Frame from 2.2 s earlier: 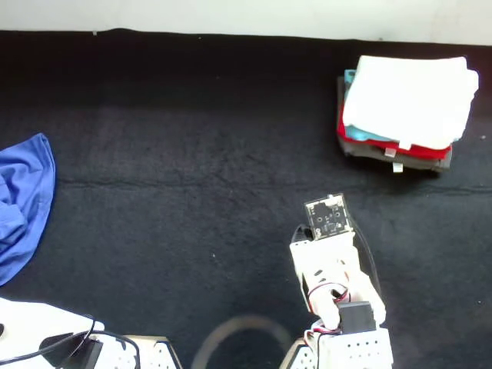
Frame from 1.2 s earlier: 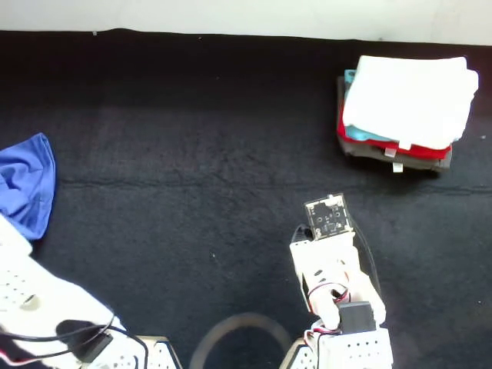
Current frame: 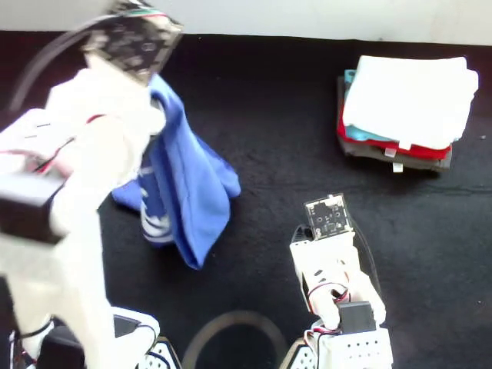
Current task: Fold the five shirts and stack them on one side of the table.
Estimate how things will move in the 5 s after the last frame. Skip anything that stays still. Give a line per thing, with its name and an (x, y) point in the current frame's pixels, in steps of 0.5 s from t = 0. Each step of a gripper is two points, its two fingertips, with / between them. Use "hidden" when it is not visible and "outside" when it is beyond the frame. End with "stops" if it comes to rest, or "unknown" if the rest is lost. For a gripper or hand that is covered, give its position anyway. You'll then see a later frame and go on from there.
blue shirt with white print: (178, 181) (169, 201) (165, 204) (161, 212) stops
left gripper: (144, 111)/(151, 113) (107, 183)/(115, 184) (101, 197)/(108, 198) (101, 223)/(109, 224) (103, 238)/(111, 238) (105, 244)/(112, 244) (89, 241)/(97, 241) (84, 242)/(92, 242) (79, 232)/(87, 230) (87, 218)/(97, 215) (105, 207)/(116, 204)

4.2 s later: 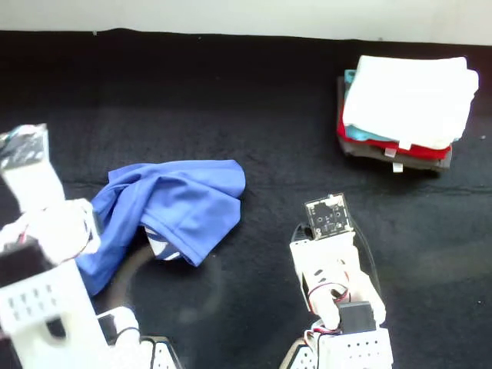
left gripper: (77, 224)/(85, 221) (94, 213)/(105, 211) (112, 202)/(124, 200) (120, 200)/(133, 198) (122, 205)/(133, 203) (122, 206)/(133, 204) (122, 206)/(133, 204) (122, 206)/(133, 204) (122, 206)/(133, 204) (120, 204)/(134, 200) (114, 198)/(148, 184)

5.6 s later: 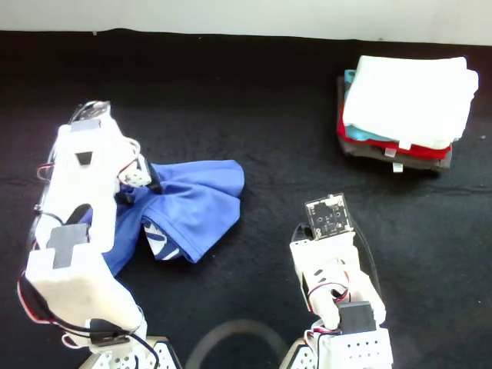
blue shirt with white print: (157, 215) (140, 206) (150, 200) (157, 200) (155, 223) (136, 228) (130, 234) (127, 239) stops
left gripper: (131, 201)/(160, 191) (120, 178)/(128, 175) (139, 168)/(147, 168) (152, 167)/(161, 167) (145, 197)/(154, 198) (116, 210)/(125, 208) (113, 213)/(122, 210) (111, 211)/(126, 205) (109, 210)/(127, 202) (107, 209)/(131, 198) (105, 209)/(139, 191)
right gripper: (314, 228)/(302, 228) (314, 228)/(302, 228) (314, 228)/(302, 228) (313, 229)/(299, 230) (304, 234)/(285, 241) (267, 225)/(248, 237) (235, 228)/(217, 242) (221, 233)/(204, 247) (233, 228)/(219, 239) (264, 211)/(250, 219) (300, 192)/(286, 197)

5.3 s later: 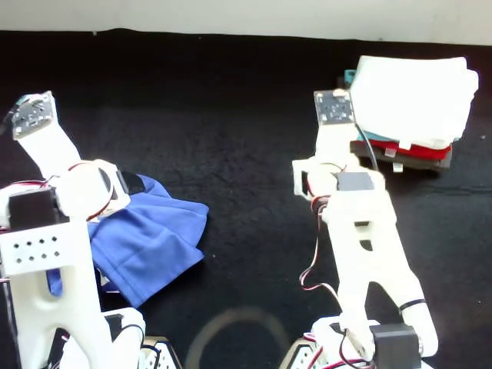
blue shirt with white print: (126, 240) (126, 240) (126, 240) (126, 240) (126, 240) (126, 240) (126, 240) (148, 224) (176, 205) (204, 185) (226, 179)
left gripper: (104, 208)/(144, 186) (95, 213)/(133, 192) (64, 227)/(92, 204) (58, 231)/(82, 209) (59, 231)/(84, 209) (64, 228)/(93, 206) (39, 242)/(63, 220) (39, 243)/(65, 221) (48, 240)/(76, 218) (56, 237)/(88, 215) (101, 213)/(136, 194)
right gripper: (321, 181)/(307, 183) (262, 204)/(242, 214) (225, 225)/(208, 235) (224, 226)/(214, 232) (274, 199)/(264, 202) (284, 169)/(267, 173) (226, 196)/(206, 208) (226, 191)/(210, 202) (246, 174)/(233, 181) (266, 157)/(257, 161) (286, 155)/(276, 158)

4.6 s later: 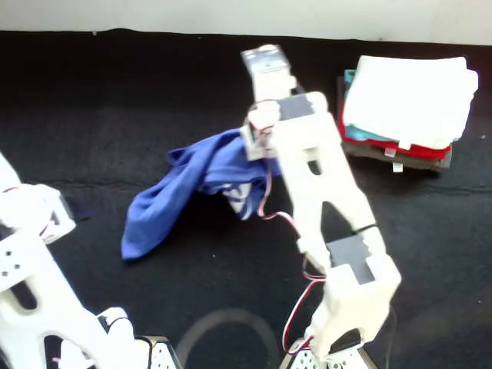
blue shirt with white print: (209, 181) (228, 179) (237, 182) (241, 183) (241, 183) (241, 183) (246, 181) (260, 166) (276, 154) (291, 165) (291, 175)
left gripper: (58, 236)/(90, 214) (103, 215)/(138, 196) (111, 222)/(144, 204) (64, 233)/(95, 211) outside outside outside (50, 243)/(77, 219) (158, 194)/(195, 180) (246, 168)/(285, 162) (292, 187)/(326, 189)
right gripper: (270, 154)/(261, 157) (289, 155)/(277, 158) (305, 154)/(284, 158) (257, 173)/(233, 185) (163, 233)/(147, 254) (154, 228)/(144, 240) (160, 198)/(153, 205) (218, 125)/(210, 130) (313, 89)/(304, 91) (363, 130)/(355, 130) (371, 180)/(358, 179)

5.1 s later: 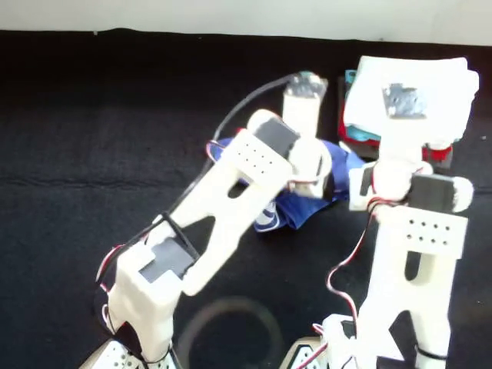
blue shirt with white print: (291, 177) (291, 180) (292, 180) (294, 181) (291, 180) (276, 174) (256, 166) (203, 181) (173, 194) (159, 195) (164, 180)
left gripper: (297, 194)/(330, 198) (289, 205)/(320, 207) (322, 213)/(351, 218) (351, 222)/(379, 229) (354, 226)/(379, 230) (308, 194)/(316, 195) (218, 148)/(227, 148) (116, 167)/(125, 165) (85, 194)/(94, 191) (76, 209)/(84, 206) (79, 207)/(87, 204)
right gripper: (369, 192)/(355, 191) (364, 222)/(347, 220) (423, 258)/(410, 249) (474, 289)/(465, 275) (488, 301)/(480, 288) (475, 293)/(466, 280) (412, 252)/(393, 244) (327, 196)/(299, 200) (251, 192)/(224, 204) (233, 177)/(216, 185) (238, 147)/(229, 151)

